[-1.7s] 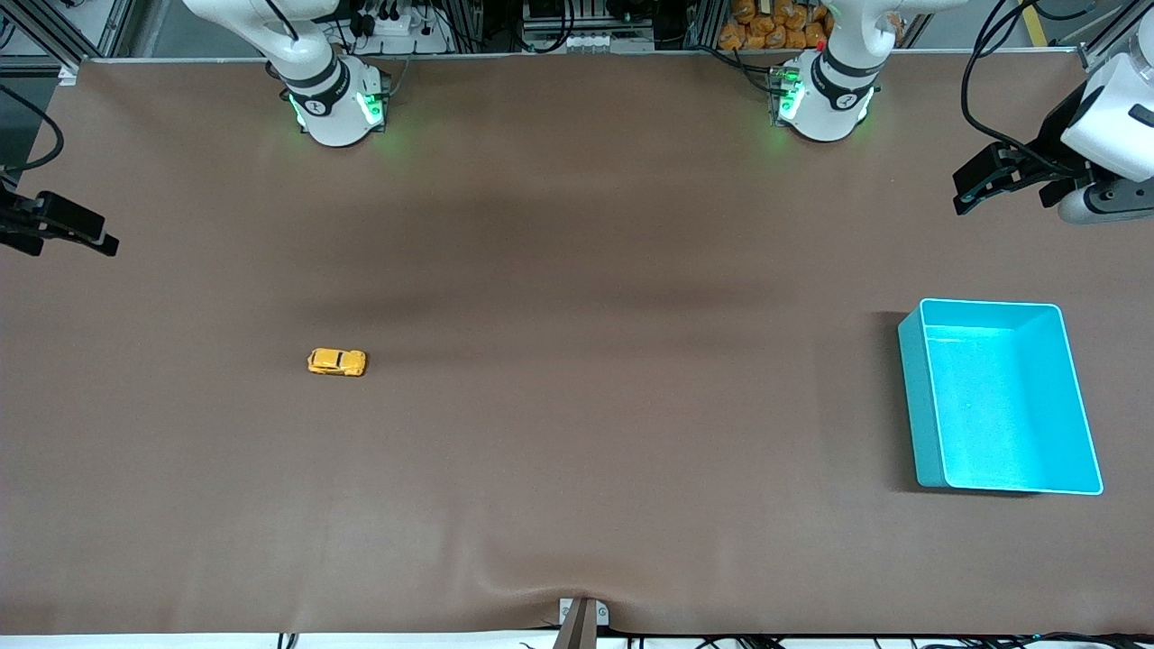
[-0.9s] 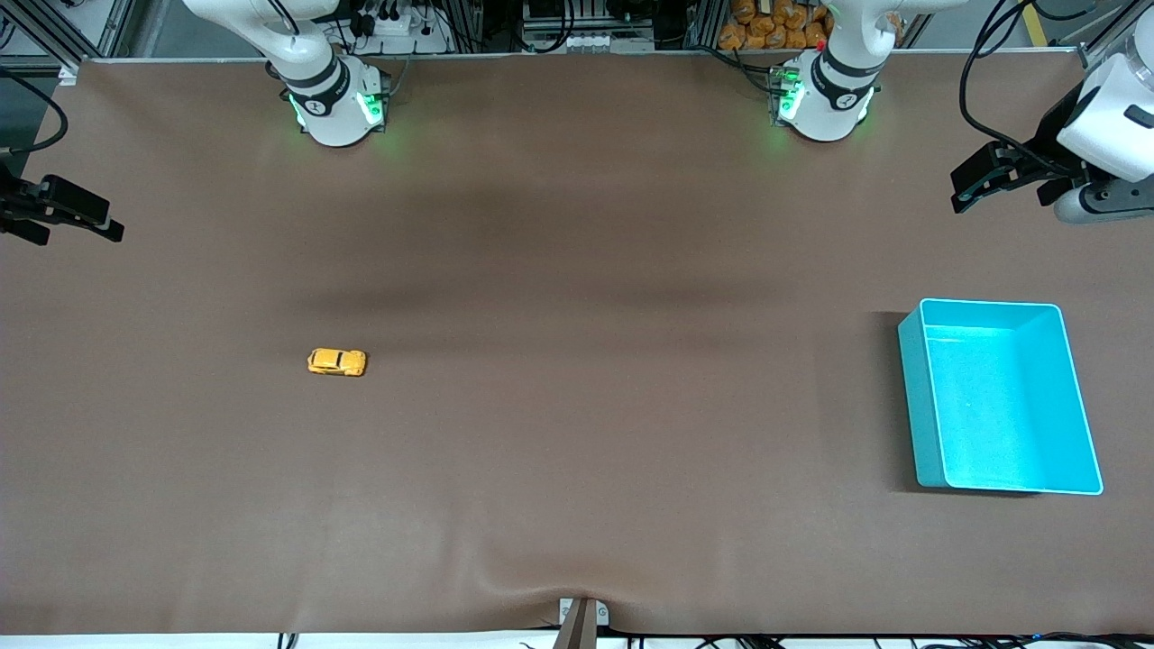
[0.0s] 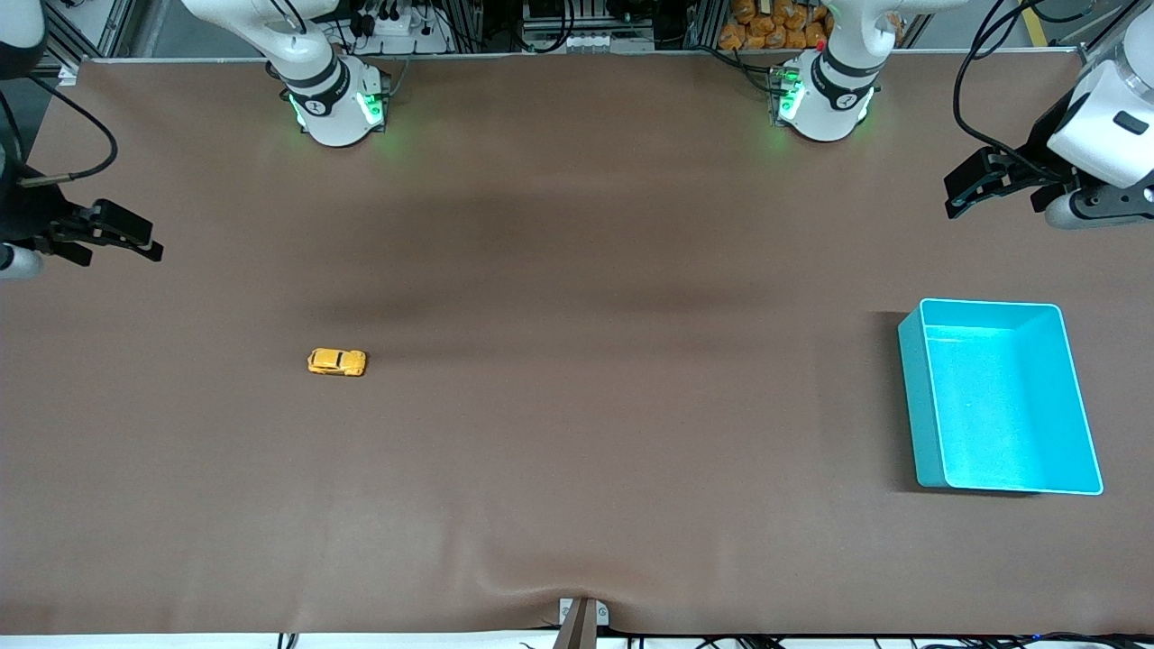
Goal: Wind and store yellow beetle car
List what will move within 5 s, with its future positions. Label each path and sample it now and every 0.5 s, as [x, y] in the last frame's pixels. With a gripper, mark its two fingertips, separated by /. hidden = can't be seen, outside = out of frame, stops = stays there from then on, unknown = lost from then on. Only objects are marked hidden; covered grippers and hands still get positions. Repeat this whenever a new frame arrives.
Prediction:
robot's right gripper: [93, 259]/[158, 254] [90, 237]/[156, 233] [60, 206]/[131, 201] [59, 205]/[130, 200] [61, 206]/[132, 202] [65, 210]/[136, 206] [135, 256]/[202, 243] [217, 325]/[269, 294] [274, 374]/[301, 329] [291, 380]/[308, 336] [323, 376]/[330, 338]

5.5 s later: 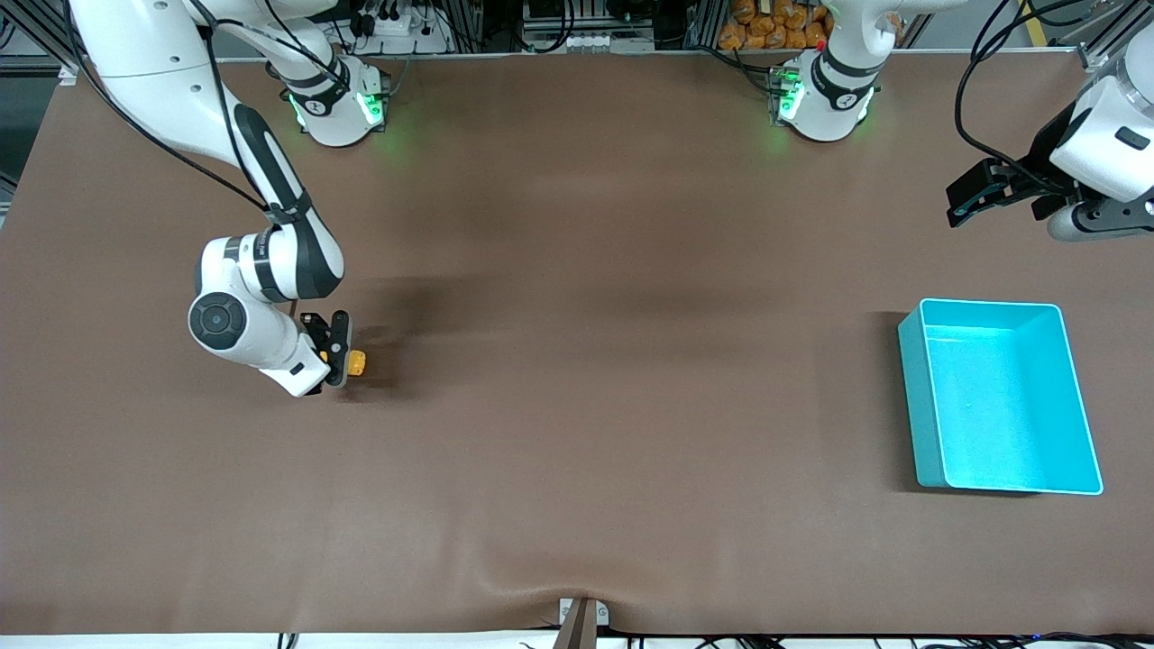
yellow beetle toy car: [337, 362] [338, 362] [339, 362] [332, 362] [313, 362] [294, 362] [280, 362] [276, 362] [368, 361] [517, 353] [676, 342]
robot's right gripper: [323, 378]/[327, 346] [326, 374]/[329, 348] [330, 371]/[332, 350] [323, 371]/[324, 350] [299, 371]/[301, 351] [284, 371]/[285, 351] [265, 371]/[266, 351] [258, 373]/[260, 350] [219, 395]/[224, 346] stops

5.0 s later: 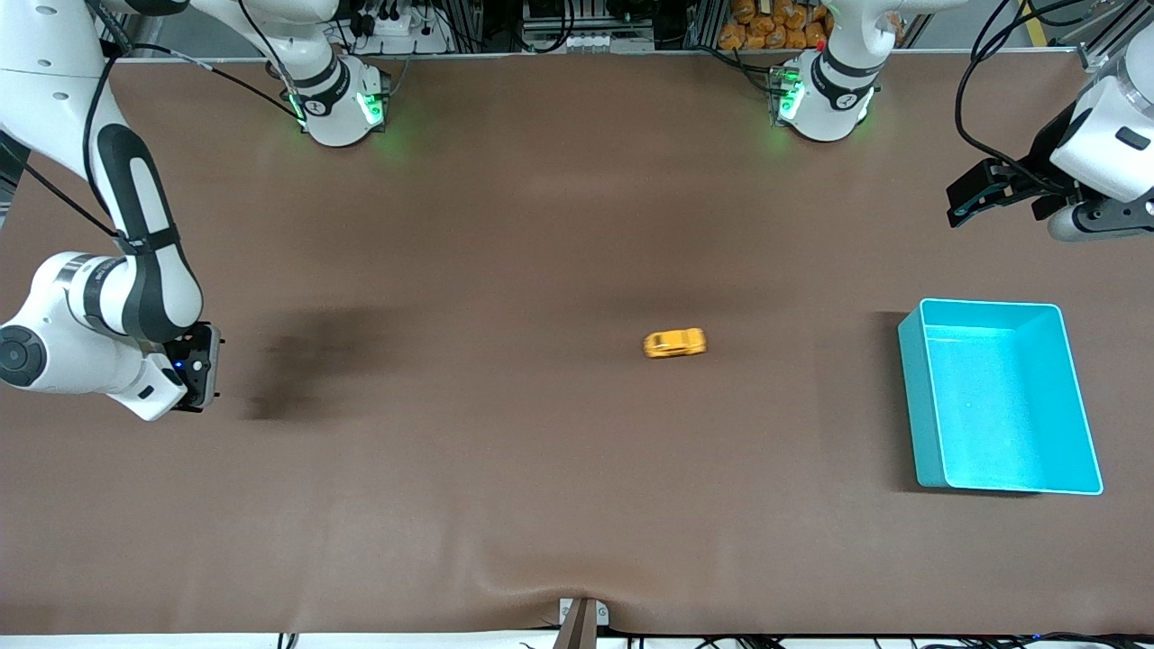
yellow beetle toy car: [674, 343] [716, 338] [756, 334] stops
robot's left gripper: [955, 220]/[1032, 213] [955, 220]/[1032, 213] [949, 230]/[1024, 223] [939, 238]/[1013, 231] [890, 284]/[954, 271] [809, 321]/[861, 305] [781, 324]/[823, 298] [766, 345]/[787, 304] [746, 341]/[753, 300] [754, 345]/[755, 304] [756, 351]/[757, 312]
robot's right gripper: [212, 392]/[218, 343] [209, 384]/[214, 335] [133, 368]/[156, 314] [42, 314]/[99, 266] [20, 302]/[92, 272] [39, 305]/[114, 303] [78, 308]/[146, 313] [77, 282]/[144, 290] [52, 276]/[122, 284] stops

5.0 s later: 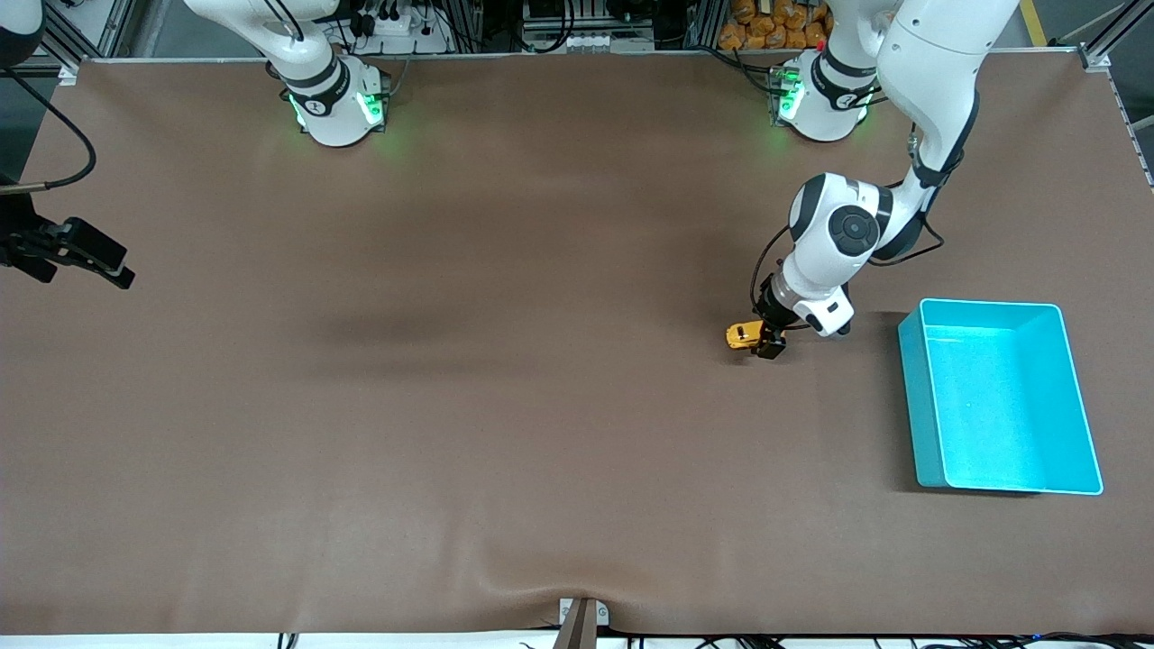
yellow beetle toy car: [756, 334] [754, 339] [828, 368] [907, 395] [971, 393] [1011, 386] [1021, 383] [1005, 389] [992, 403] [986, 407] [982, 409]
robot's left gripper: [757, 351]/[757, 311] [754, 351]/[755, 330] [808, 387]/[812, 365] [903, 408]/[912, 385] [960, 404]/[977, 385] [1001, 393]/[1025, 381] [1007, 385]/[1033, 378] [989, 393]/[1014, 389] [978, 405]/[1003, 403] [971, 408]/[996, 406] [974, 426]/[1028, 423]
robot's right gripper: [55, 277]/[127, 282] [60, 261]/[131, 267] [59, 240]/[128, 248] [61, 234]/[129, 243] [67, 238]/[134, 246] [79, 240]/[146, 246] stops

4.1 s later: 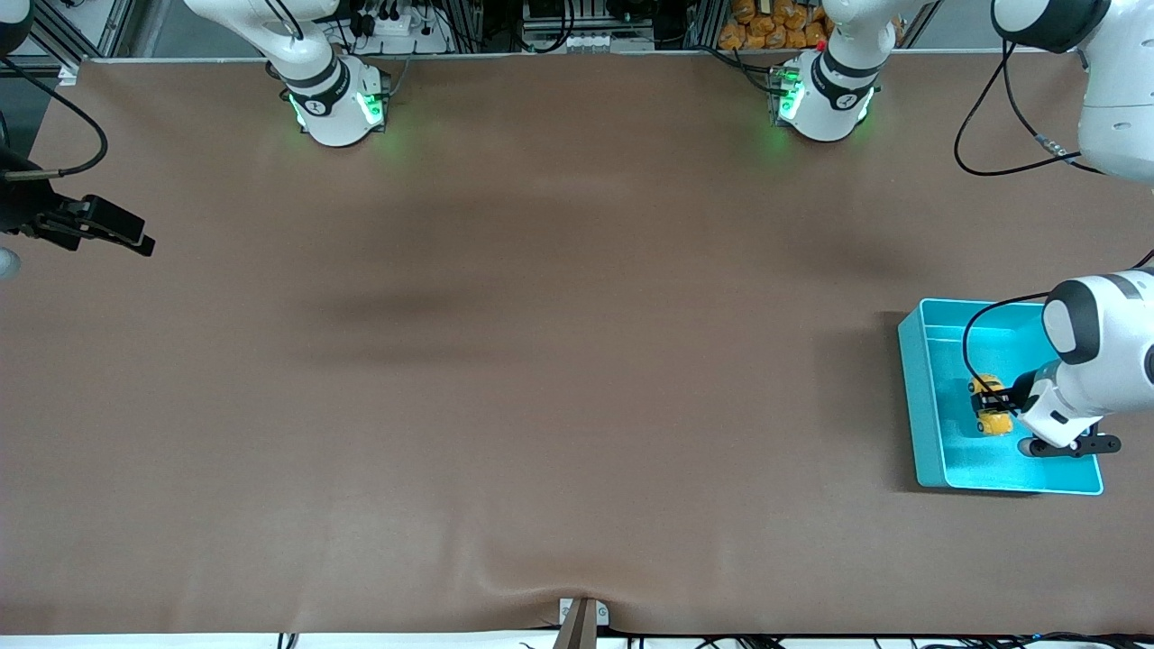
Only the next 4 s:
robot's left gripper: [977, 407]/[1002, 405] [971, 409]/[997, 407] [982, 428]/[1038, 425] [1023, 399]/[1090, 397] [1029, 328]/[1105, 327] [994, 247]/[1075, 249] [961, 207]/[1039, 208] [992, 202]/[1070, 201] [983, 193]/[1061, 194]

